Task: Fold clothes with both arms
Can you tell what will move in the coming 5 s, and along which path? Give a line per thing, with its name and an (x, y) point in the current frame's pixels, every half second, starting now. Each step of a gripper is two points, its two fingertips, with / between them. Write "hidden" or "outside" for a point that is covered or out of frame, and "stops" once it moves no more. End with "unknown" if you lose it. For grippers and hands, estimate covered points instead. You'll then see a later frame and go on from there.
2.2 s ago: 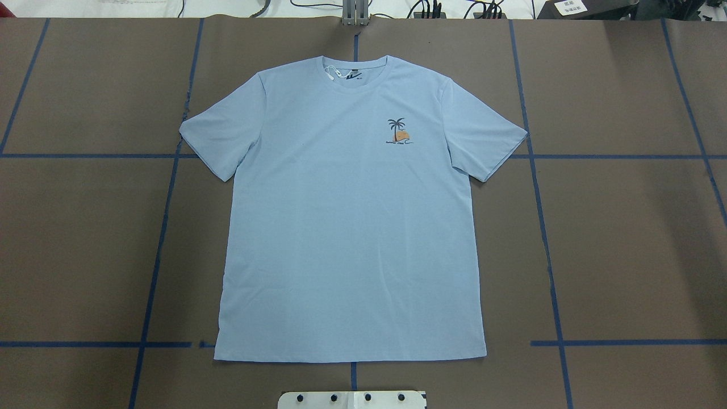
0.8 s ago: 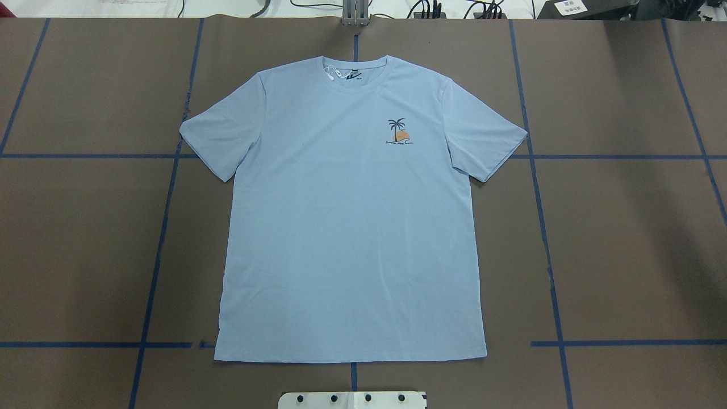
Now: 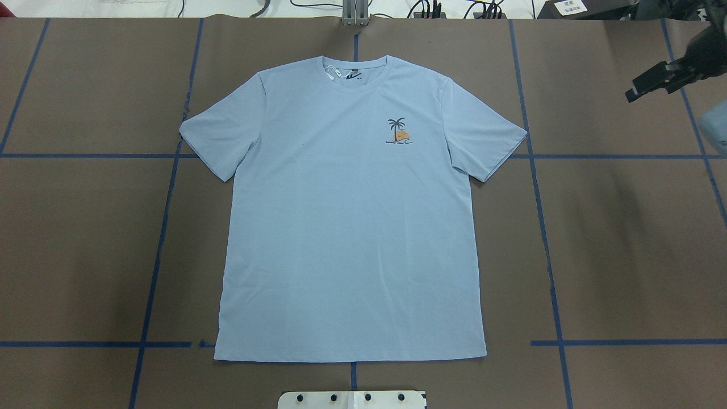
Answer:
robot's right gripper: (611, 101)/(647, 94) (539, 116)/(570, 112) (510, 132)/(534, 128) (510, 137)/(528, 133) (515, 135)/(522, 134) (508, 128)/(508, 128) (455, 117)/(455, 117) (412, 116)/(413, 116) (394, 123)/(405, 123) (392, 95)/(431, 94) (460, 43)/(504, 39)

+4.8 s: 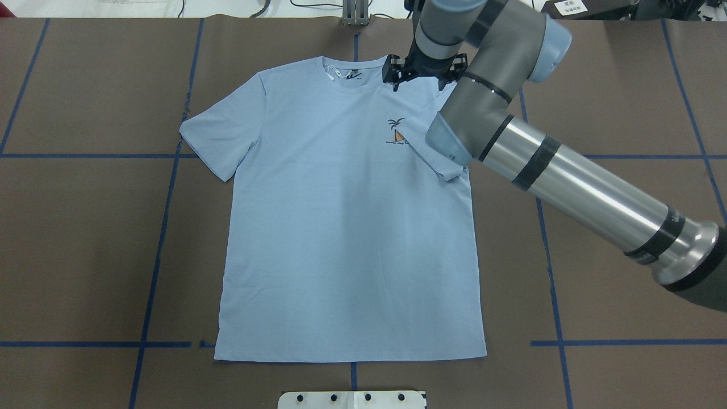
robot's left gripper: outside (9, 80)/(47, 88) (95, 102)/(129, 104) (153, 120)/(180, 118) (167, 121)/(190, 120) (177, 120)/(197, 119) (181, 124)/(199, 124) (194, 124)/(194, 124) (242, 122)/(242, 122) (287, 129)/(287, 129) (291, 130)/(293, 130)
robot's right gripper: (424, 65)/(467, 63) (524, 22)/(567, 15) (606, 12)/(646, 3) (614, 14)/(654, 5) (615, 14)/(654, 4) (614, 14)/(654, 5) (615, 16)/(655, 7) (615, 15)/(655, 6) (615, 16)/(655, 7) (616, 18)/(656, 9) (609, 23)/(649, 14)

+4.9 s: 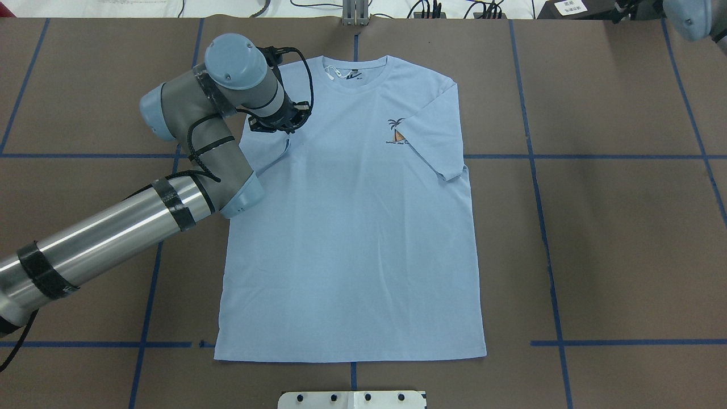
robot's left gripper: (292, 130)/(293, 130) (274, 133)/(302, 129) (246, 154)/(285, 150) (216, 197)/(256, 195) (217, 270)/(257, 263) (218, 317)/(253, 309) (210, 338)/(243, 331) (209, 345)/(242, 340) (211, 347)/(238, 343) (215, 350)/(238, 347) (230, 351)/(230, 351)
robot's right gripper: (611, 22)/(651, 13) (570, 45)/(612, 40) (507, 130)/(554, 129) (477, 215)/(521, 223) (475, 293)/(519, 307) (479, 315)/(522, 332) (479, 316)/(522, 334) (479, 316)/(522, 334) (478, 316)/(521, 334) (478, 316)/(521, 334) (477, 325)/(519, 342)

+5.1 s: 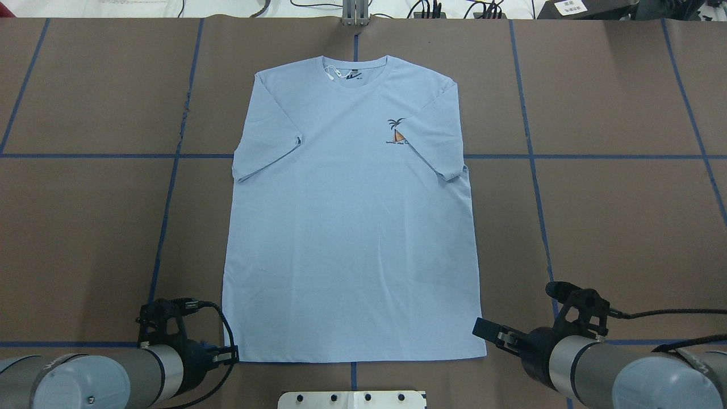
robot's right gripper: (476, 327)/(519, 345) (481, 348)/(516, 367) (470, 351)/(502, 370) (471, 342)/(499, 359) (472, 336)/(499, 352) (468, 339)/(492, 353) (464, 340)/(481, 350) (469, 339)/(491, 351) (471, 341)/(490, 351) (473, 344)/(487, 351) (482, 347)/(483, 348)

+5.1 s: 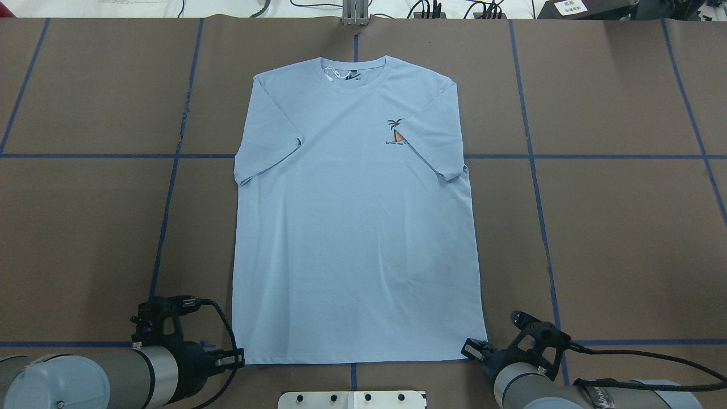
light blue T-shirt: (356, 215) (353, 227) (351, 240) (349, 237) (347, 221) (346, 205) stops
robot's left gripper: (241, 355)/(242, 355) (227, 381)/(228, 381) (180, 379)/(181, 379) (182, 248)/(183, 248) (189, 179)/(189, 179) (216, 156)/(216, 156) (229, 151)/(230, 151) (229, 152)/(230, 152) (229, 147)/(239, 148) (204, 181)/(244, 184) (200, 244)/(241, 244)
robot's right gripper: (483, 347)/(484, 348) (511, 360)/(512, 360) (535, 335)/(536, 336) (508, 237)/(508, 237) (488, 177)/(489, 177) (461, 160)/(462, 160) (452, 157)/(453, 157) (455, 156)/(456, 156) (451, 149)/(466, 152) (444, 137)/(485, 142) (444, 136)/(486, 141)

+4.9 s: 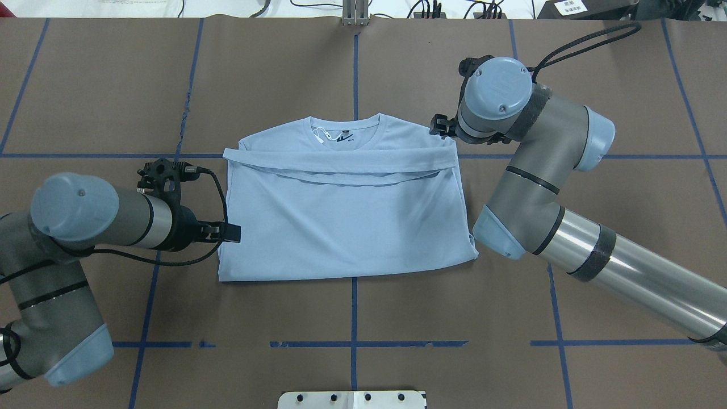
light blue T-shirt: (345, 201) (345, 201) (345, 201) (345, 201) (326, 193) (306, 185) (288, 176) (275, 169) (263, 161) (253, 156) (253, 156)
robot's left gripper: (199, 236)/(239, 237) (216, 264)/(240, 264) (218, 271)/(241, 272) (227, 273)/(232, 273) (218, 269)/(219, 269) (178, 202)/(178, 202) (166, 117)/(166, 117) (152, 79)/(153, 79) (142, 73)/(168, 84) (136, 75)/(172, 90) (136, 76)/(171, 90)
robot's right gripper: (444, 136)/(486, 141) (444, 136)/(485, 141) (444, 136)/(485, 141) (444, 136)/(485, 141) (444, 136)/(486, 141) (444, 136)/(486, 141) (443, 136)/(485, 141) (439, 136)/(481, 141) (397, 139)/(438, 148) (352, 163)/(382, 173) (343, 184)/(364, 190)

